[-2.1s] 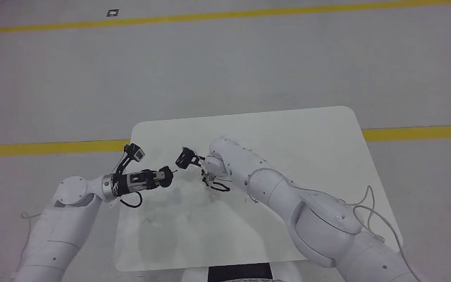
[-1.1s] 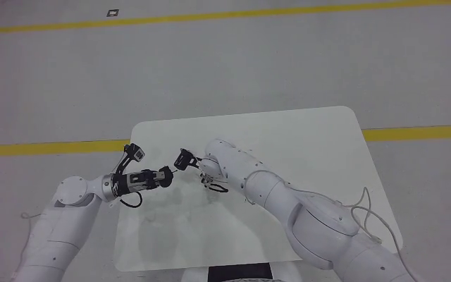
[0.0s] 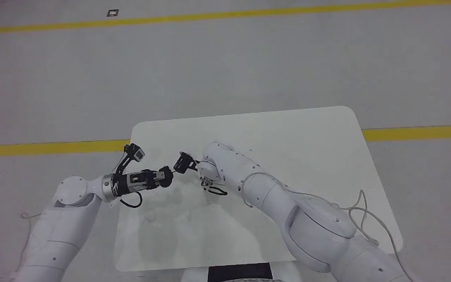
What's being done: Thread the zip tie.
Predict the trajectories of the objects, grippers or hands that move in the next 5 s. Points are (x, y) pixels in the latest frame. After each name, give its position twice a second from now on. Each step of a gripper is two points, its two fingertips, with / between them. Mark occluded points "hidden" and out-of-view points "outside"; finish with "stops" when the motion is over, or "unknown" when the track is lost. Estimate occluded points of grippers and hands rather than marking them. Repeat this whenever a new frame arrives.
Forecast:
black zip tie: (171, 172) (171, 172) (171, 172) (171, 172) (171, 172) (171, 172) (171, 172) (171, 172) (172, 173) (180, 176) (190, 179)
small black bundle: (166, 176) (166, 176) (166, 176) (166, 176) (166, 176) (166, 176) (166, 176) (166, 176) (167, 177) (174, 180) (185, 183)
robot's left gripper: (173, 174)/(173, 174) (173, 174)/(173, 174) (173, 174)/(173, 174) (173, 174)/(173, 174) (173, 174)/(173, 174) (173, 174)/(173, 174) (173, 174)/(173, 174) (173, 174)/(173, 174) (173, 174)/(173, 174) (182, 176)/(182, 176) (191, 179)/(190, 179)
robot's right gripper: (205, 184)/(209, 176) (209, 178)/(209, 177) (205, 184)/(210, 175) (210, 180)/(214, 174) (212, 181)/(214, 177) (213, 175)/(213, 174) (214, 172)/(214, 172) (212, 168)/(213, 168) (207, 163)/(207, 163) (209, 161)/(210, 161) (209, 167)/(210, 166)

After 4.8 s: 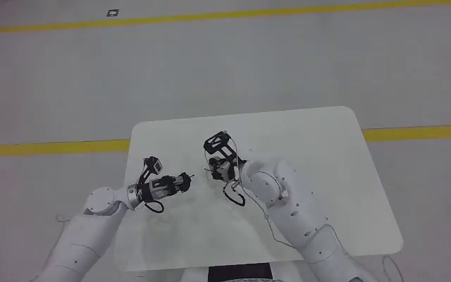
black zip tie: hidden (206, 158) (204, 160) (202, 162) (200, 162) (200, 162) (200, 162) (200, 163) stops
small black bundle: (183, 182) (189, 185) (192, 181) stops
robot's left gripper: (191, 179)/(191, 179) (196, 181)/(196, 181) (199, 177)/(199, 177) stops
robot's right gripper: (209, 167)/(209, 167) (206, 162)/(207, 161) (204, 163)/(204, 163) (202, 165)/(202, 165) (200, 165)/(201, 165) (200, 165)/(201, 165) (200, 165)/(200, 164) (200, 166)/(200, 165) (199, 168)/(200, 168) stops

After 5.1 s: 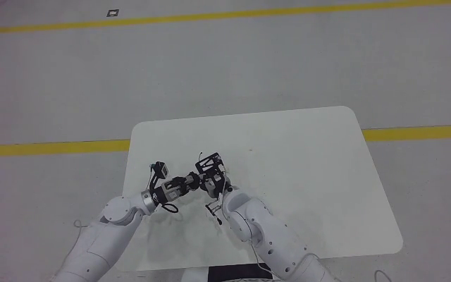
robot's right gripper: (201, 170)/(201, 170) (200, 165)/(200, 165) (200, 165)/(200, 165) (200, 164)/(201, 164) (200, 166)/(201, 165) (200, 167)/(200, 167) (200, 169)/(200, 169) (201, 169)/(201, 169) (200, 172)/(200, 172) (192, 176)/(218, 162) (195, 177)/(229, 156)

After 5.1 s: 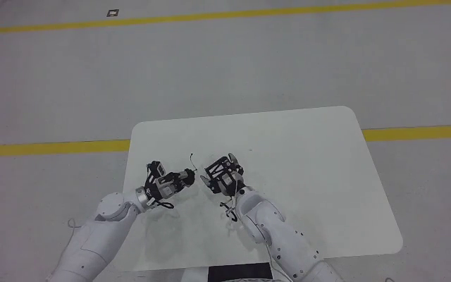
robot's right gripper: (199, 179)/(232, 155) (199, 184)/(229, 155) (197, 190)/(223, 158) (194, 189)/(221, 159) (196, 176)/(204, 167) (195, 174)/(203, 165) (195, 173)/(202, 166) (201, 169)/(201, 169) (201, 171)/(201, 170) (195, 176)/(205, 164) (201, 170)/(201, 169)

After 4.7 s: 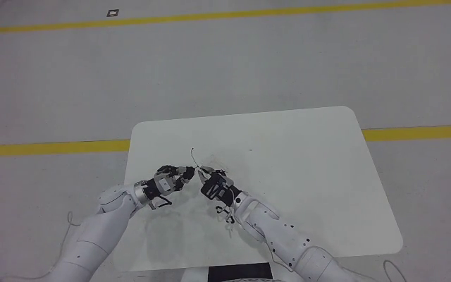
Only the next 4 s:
black zip tie: (196, 163) (202, 164) (208, 166) (211, 166) (213, 166) (215, 166) (214, 167) stops
robot's right gripper: (197, 171)/(201, 167) (203, 169)/(204, 169) (211, 167)/(212, 167) (217, 166)/(218, 166) (220, 165)/(220, 165) (224, 164)/(224, 164) (224, 172)/(244, 155) (227, 176)/(257, 151) (234, 168)/(266, 146)

